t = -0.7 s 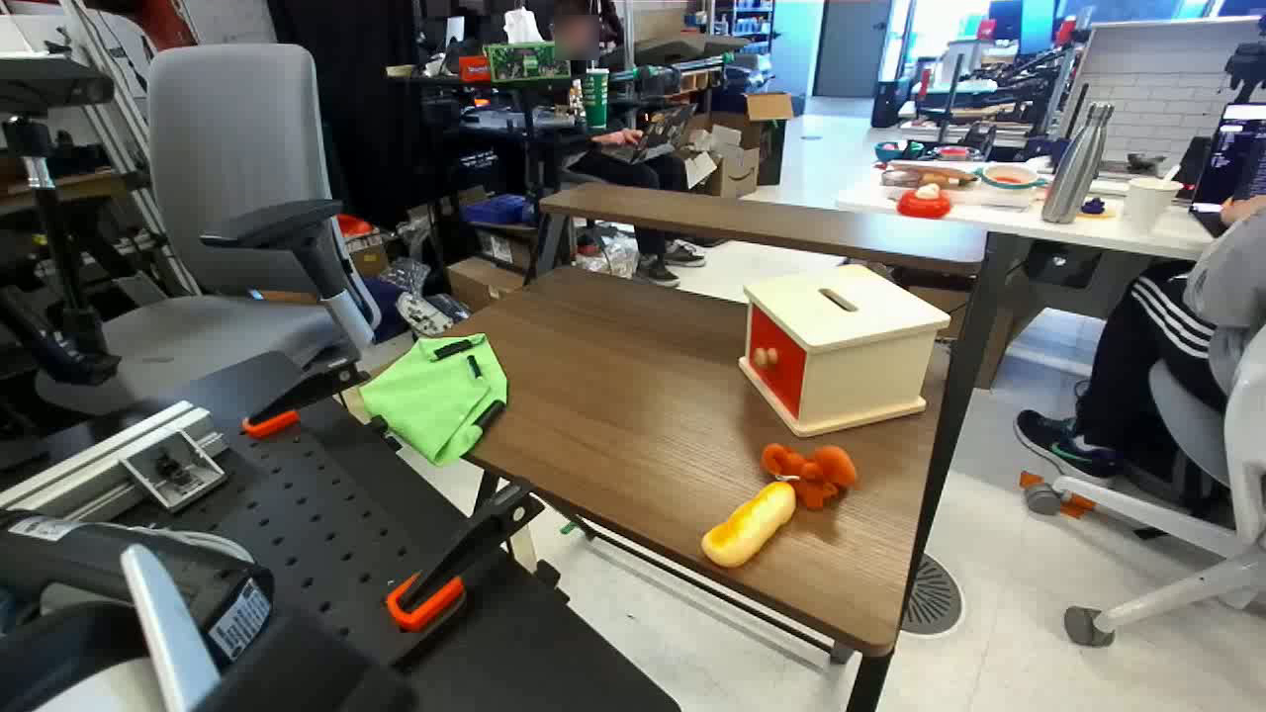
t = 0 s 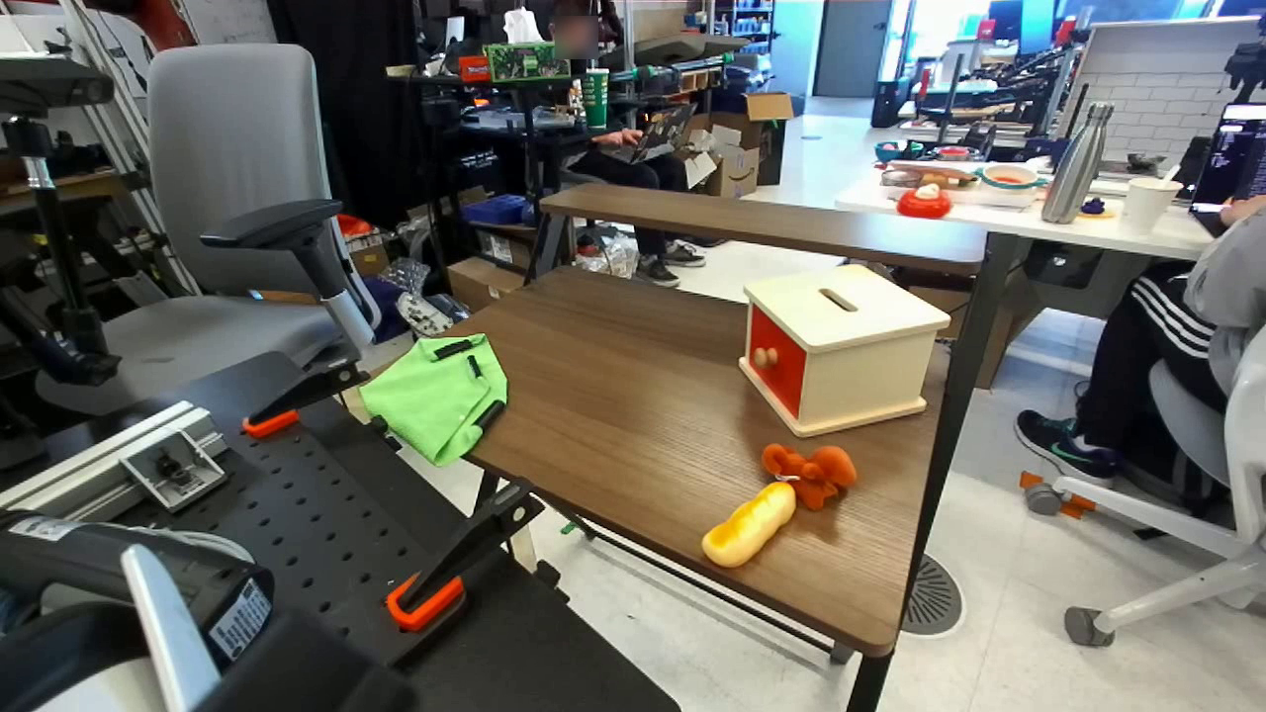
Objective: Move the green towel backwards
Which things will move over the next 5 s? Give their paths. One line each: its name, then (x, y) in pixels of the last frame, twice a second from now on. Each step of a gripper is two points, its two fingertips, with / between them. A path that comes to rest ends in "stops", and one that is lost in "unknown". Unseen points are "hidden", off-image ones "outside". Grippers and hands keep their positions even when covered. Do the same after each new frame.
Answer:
green towel: (439, 394) (439, 394) (439, 394) (439, 394) (439, 394) (439, 394) (439, 395) (444, 391) (451, 388) (462, 388) (498, 380)
gripper: outside (386, 142)/(344, 156) (384, 265)/(341, 260) (431, 320)/(387, 305) (428, 365)/(384, 344) (438, 387)/(391, 368) (461, 394)/(412, 377) (478, 383)/(430, 366) (509, 366)/(464, 349) (527, 383)/(483, 365) (572, 383)/(529, 367)

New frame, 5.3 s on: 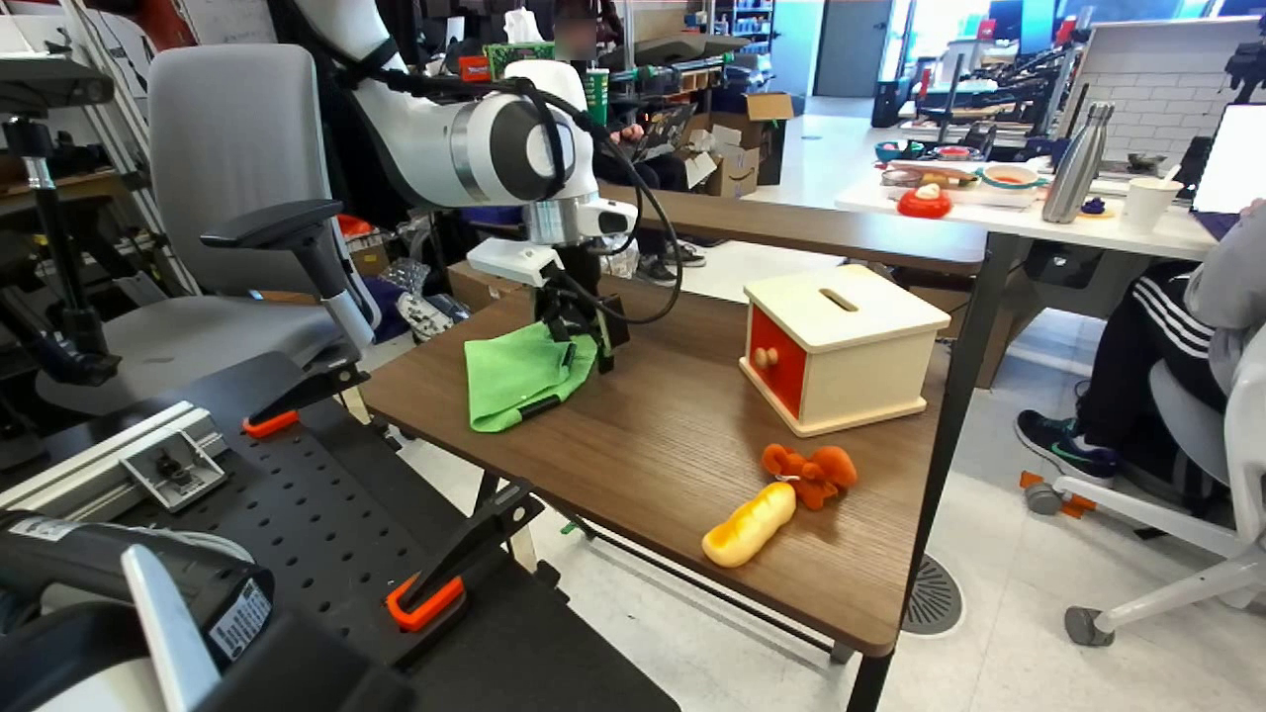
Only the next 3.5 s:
green towel: (526, 372) (584, 351) (621, 340) stops
gripper: (606, 372)/(564, 356) (664, 351)/(626, 336) (696, 342)/(662, 327) (692, 329)/(659, 316) (646, 284)/(611, 280) (608, 221)/(560, 224) (590, 211)/(539, 212) (590, 211)/(539, 212)

